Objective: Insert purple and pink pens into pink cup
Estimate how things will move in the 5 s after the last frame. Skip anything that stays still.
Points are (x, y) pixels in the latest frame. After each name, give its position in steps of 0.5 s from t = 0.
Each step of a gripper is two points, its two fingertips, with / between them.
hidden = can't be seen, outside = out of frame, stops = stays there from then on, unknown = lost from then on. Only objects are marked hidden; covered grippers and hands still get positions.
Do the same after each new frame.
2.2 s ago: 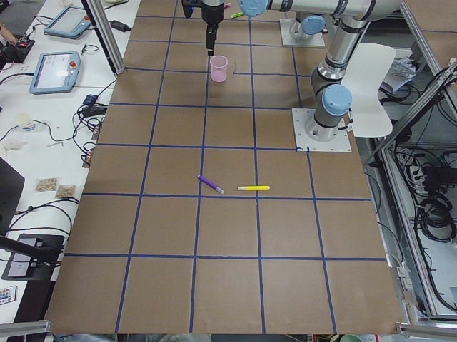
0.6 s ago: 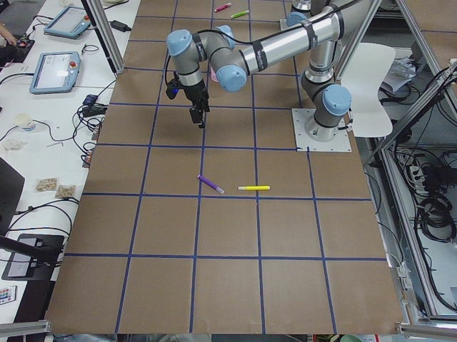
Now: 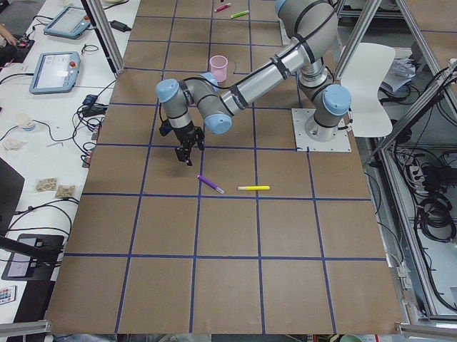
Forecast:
purple pen: (211, 185) (211, 185) (211, 185) (211, 185) (211, 185) (211, 185) (211, 185) (211, 185) (211, 185) (206, 176) (200, 163)
pink pen: (223, 7) (223, 7) (223, 7) (222, 7) (216, 5) (210, 8) (202, 23) (208, 40) (212, 51) (216, 58) (218, 62)
robot's left gripper: (191, 165)/(203, 151) (194, 178)/(206, 164) (196, 180)/(208, 167) (196, 182)/(207, 170) (196, 182)/(205, 172) (197, 182)/(205, 173) (198, 184)/(206, 175) (199, 184)/(207, 175) (201, 182)/(205, 177) (198, 178)/(200, 175) (189, 157)/(192, 154)
robot's right gripper: (222, 3)/outside (220, 8)/(210, 4) (222, 13)/(213, 9) (220, 13)/(218, 12) (218, 7)/(216, 6) (204, 12)/(202, 11) (195, 26)/(193, 24) (201, 39)/(199, 37) (203, 50)/(202, 48) (206, 54)/(204, 53) (209, 54)/(202, 50)

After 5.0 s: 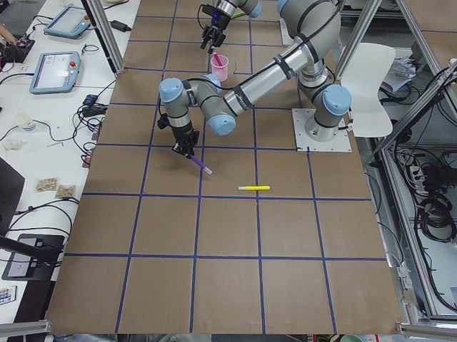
purple pen: (200, 164) (196, 136) (191, 98) (191, 73) (199, 65) (206, 56) (211, 54) (213, 58) (216, 63) stops
robot's left gripper: (190, 158)/(192, 156) (186, 132)/(189, 129) (181, 94)/(183, 91) (177, 54)/(179, 52) (184, 46)/(185, 43) (198, 41)/(199, 39) (203, 48)/(204, 45) (204, 51)/(205, 48) (206, 54)/(206, 51) (205, 56)/(207, 46) (199, 48)/(202, 33)
robot's right gripper: (209, 54)/(202, 50) (207, 42)/(201, 37) (213, 15)/(212, 10) (219, 5)/outside (220, 1)/outside (221, 0)/outside (222, 3)/outside (225, 7)/outside (227, 7)/outside (227, 4)/outside (227, 1)/outside

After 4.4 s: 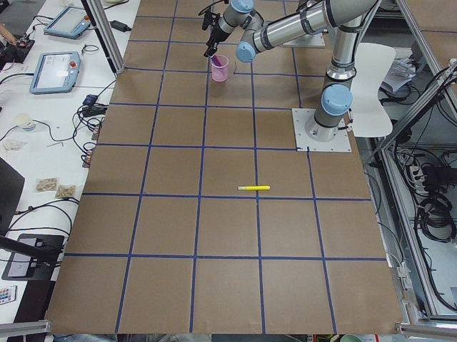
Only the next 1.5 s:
robot's left gripper: (206, 56)/(208, 47) (200, 49)/(203, 36) (199, 42)/(203, 29) (207, 51)/(209, 36)

